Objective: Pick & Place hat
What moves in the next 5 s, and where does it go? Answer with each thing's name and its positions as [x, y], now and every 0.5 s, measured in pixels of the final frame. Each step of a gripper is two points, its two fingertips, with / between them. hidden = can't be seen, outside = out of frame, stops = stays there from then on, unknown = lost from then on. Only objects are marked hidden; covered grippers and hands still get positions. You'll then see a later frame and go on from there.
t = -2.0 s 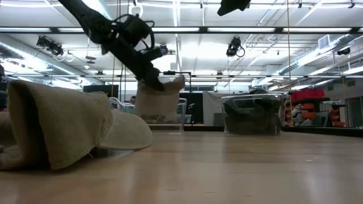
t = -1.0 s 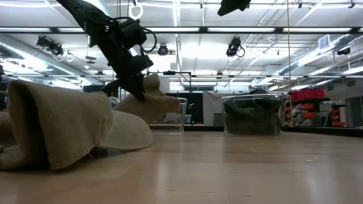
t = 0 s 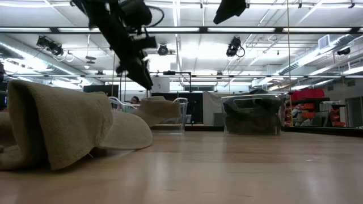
beige visor hat: [71, 126] [71, 126] [71, 126] [91, 114] [140, 60] [143, 85] [148, 94] [153, 103] [155, 107] stops
robot's left gripper: [152, 84]/[150, 88] [102, 55]/[87, 44] [91, 98]/[75, 98] [111, 95]/[111, 95] [131, 45]/[131, 45] [142, 73]/[142, 73] [142, 100]/[143, 100] [143, 102]/[147, 102] [115, 64]/[119, 65] [41, 33]/[32, 20] outside
robot's right gripper: [219, 15]/[216, 22] [208, 41]/[205, 46] [204, 41]/[201, 46] [204, 41]/[201, 46] [204, 41]/[201, 45] [205, 41]/[202, 46] [211, 45]/[207, 49] [213, 47]/[210, 51] [214, 48]/[212, 52] [212, 46]/[209, 51] [210, 46]/[207, 50]

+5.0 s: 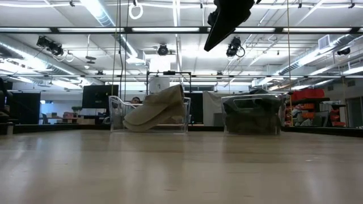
beige visor hat: [154, 116] [154, 116] [154, 116] [154, 116] [154, 116] [154, 116] [166, 116] [168, 115] stops
beige visor hat: [155, 107] [155, 107] [155, 107] [155, 107] [155, 107] [155, 107] [164, 108] [166, 107] stops
beige visor hat: hidden hidden [2, 131] [65, 76] [120, 64] [147, 80] [162, 97] [155, 99] stops
clear plastic bin: [150, 114] [150, 114] [150, 114] [150, 114] [150, 114] [150, 114] [160, 114] stops
robot's left gripper: outside outside outside [61, 59]/[61, 59] [118, 45]/[118, 45] [157, 63]/[157, 63] [153, 96]/[153, 96] [147, 101]/[145, 103] [141, 82]/[139, 85] [123, 39]/[122, 37] [118, 47]/[116, 42]
robot's right gripper: [210, 46]/[207, 50] [203, 41]/[200, 45] [198, 37]/[195, 42] [194, 33]/[191, 38] [201, 32]/[197, 38] [203, 29]/[199, 36] [203, 29]/[199, 36] [203, 29]/[199, 36] [206, 31]/[202, 38] [231, 7]/[228, 13] [266, 8]/[262, 17]

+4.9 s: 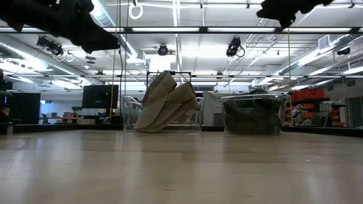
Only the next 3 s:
robot's left gripper: [119, 46]/[118, 41] [110, 44]/[107, 38] [107, 54]/[105, 48] [106, 55]/[103, 50] [105, 63]/[102, 59] [102, 76]/[99, 73] [102, 77]/[99, 73]
robot's right gripper: [259, 7]/[255, 15] [286, 24]/[280, 31] [293, 35]/[286, 42] [290, 51]/[285, 57] stops

